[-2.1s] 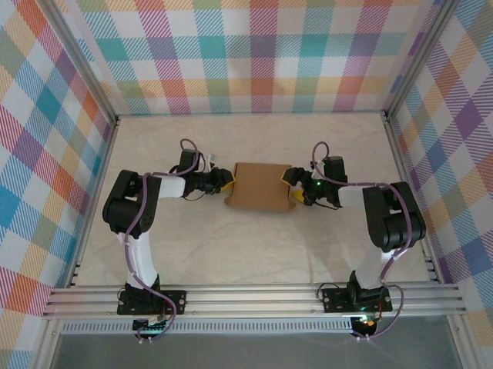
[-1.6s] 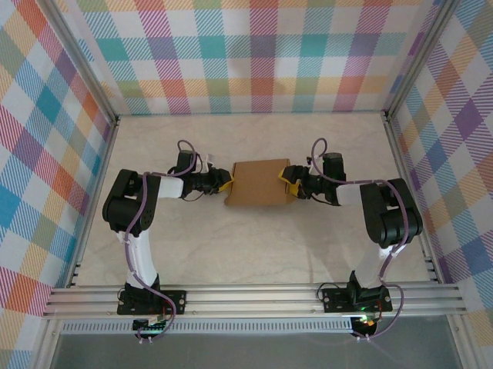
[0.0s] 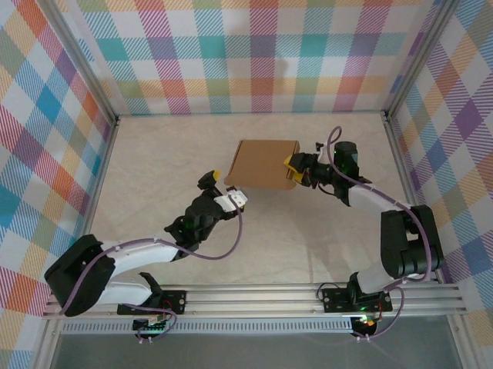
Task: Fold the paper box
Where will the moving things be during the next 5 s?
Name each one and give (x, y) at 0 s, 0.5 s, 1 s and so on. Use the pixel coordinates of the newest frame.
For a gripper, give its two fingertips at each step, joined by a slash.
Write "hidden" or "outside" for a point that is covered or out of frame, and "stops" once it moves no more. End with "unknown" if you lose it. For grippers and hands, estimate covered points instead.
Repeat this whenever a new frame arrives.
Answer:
brown cardboard box: (263, 165) (263, 163) (264, 161) (264, 161) (265, 162) (266, 165) (266, 164) (265, 163) (266, 166) (265, 167) (263, 177)
robot's left gripper: (220, 173)/(238, 195) (227, 168)/(239, 185) (229, 167)/(238, 178) (231, 169)/(237, 177) (231, 170)/(236, 176) (230, 174)/(234, 179) (230, 174)/(235, 180) (228, 168)/(240, 183) (234, 170)/(239, 177) (234, 172)/(238, 178) (232, 184)/(236, 192)
robot's right gripper: (285, 162)/(288, 170) (285, 160)/(287, 168) (286, 160)/(288, 168) (286, 161)/(288, 168) (286, 161)/(289, 169) (287, 162)/(289, 171) (287, 162)/(289, 170) (288, 162)/(290, 169) (289, 165)/(290, 172) (288, 163)/(292, 176) (301, 165)/(313, 177)

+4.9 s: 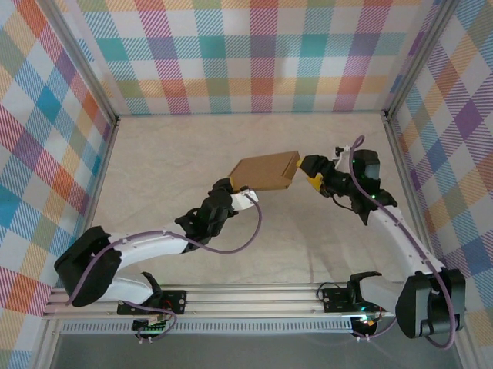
brown cardboard box: (263, 171) (263, 198) (260, 215) (259, 218) (259, 217) (259, 214) stops
robot's left gripper: (231, 180)/(236, 188) (230, 200)/(233, 209) (224, 219)/(226, 228) (227, 218)/(229, 227) (228, 218)/(229, 227) (231, 215)/(234, 224) (234, 214)/(239, 225) (235, 211)/(242, 226) (236, 202)/(249, 227) (235, 188)/(255, 212) (219, 203)/(232, 212)
robot's right gripper: (298, 164)/(307, 177) (308, 170)/(327, 172) (291, 193)/(307, 177) (291, 202)/(294, 194) (291, 198)/(291, 198) stops

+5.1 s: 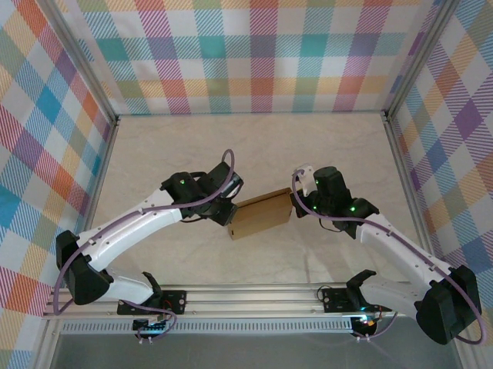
brown cardboard box: (259, 212) (259, 212) (260, 212) (260, 211) (262, 211) (263, 211) (264, 210) (265, 210) (267, 210) (269, 212) (272, 216)
robot's left gripper: (217, 205)/(228, 212) (217, 209)/(224, 213) (223, 212)/(223, 212) (227, 211)/(227, 211) (230, 209)/(230, 209) (232, 207)/(232, 207) (233, 206)/(233, 206) (234, 204)/(234, 204) (235, 204)/(235, 204) (236, 204)/(236, 204) (240, 206)/(240, 206)
robot's right gripper: (291, 195)/(291, 195) (291, 195)/(292, 195) (291, 196)/(291, 195) (293, 195)/(293, 195) (293, 194)/(294, 194) (295, 194)/(295, 194) (296, 195)/(296, 195) (297, 195)/(297, 195) (299, 196)/(299, 196) (299, 198)/(300, 198) (295, 205)/(311, 200)

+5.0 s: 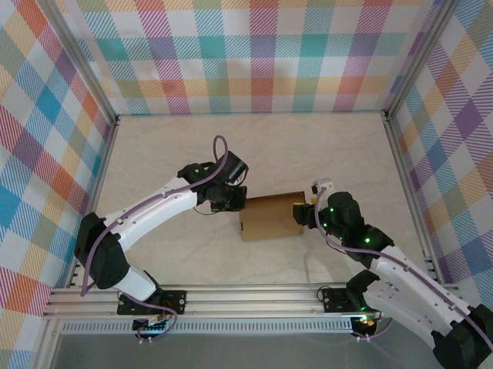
brown cardboard box: (272, 216) (272, 217) (273, 221) (273, 224) (272, 224) (271, 227) (272, 230) stops
robot's left gripper: (239, 206)/(239, 206) (238, 206)/(238, 206) (238, 209)/(238, 209) (241, 211)/(241, 211) (232, 212)/(239, 214) (219, 211)/(237, 216) (220, 209)/(247, 214) (224, 223)/(242, 224) (231, 228)/(241, 228) (229, 227)/(244, 226) (238, 211)/(262, 225)
robot's right gripper: (295, 205)/(310, 200) (299, 190)/(320, 190) (297, 190)/(310, 194) (300, 206)/(310, 211) (299, 208)/(307, 213) (299, 209)/(306, 213) (300, 211)/(307, 215) (300, 214)/(307, 217) (301, 217)/(307, 219) stops

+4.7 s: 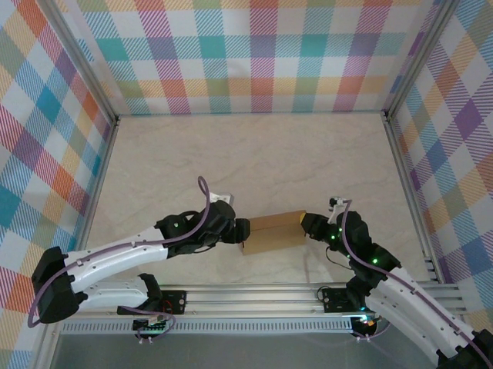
brown cardboard box: (273, 232) (273, 233) (272, 233) (272, 231) (269, 217) (264, 184) (259, 170) stops
robot's left gripper: (224, 223)/(245, 225) (253, 209)/(269, 233) (260, 214)/(263, 235) (263, 222)/(264, 231) (259, 211)/(260, 221) (254, 185)/(256, 194) (252, 168)/(255, 183) (243, 170)/(252, 195) (190, 169)/(216, 182) (151, 190)/(178, 189) (159, 185)/(184, 183)
robot's right gripper: (302, 217)/(306, 218) (302, 220)/(306, 220) (302, 220)/(306, 220) (301, 220)/(309, 221) (303, 217)/(322, 219) (296, 213)/(320, 214) (293, 211)/(317, 209) (295, 209)/(319, 208) (304, 187)/(331, 184) (327, 184)/(353, 184) (324, 180)/(349, 179)

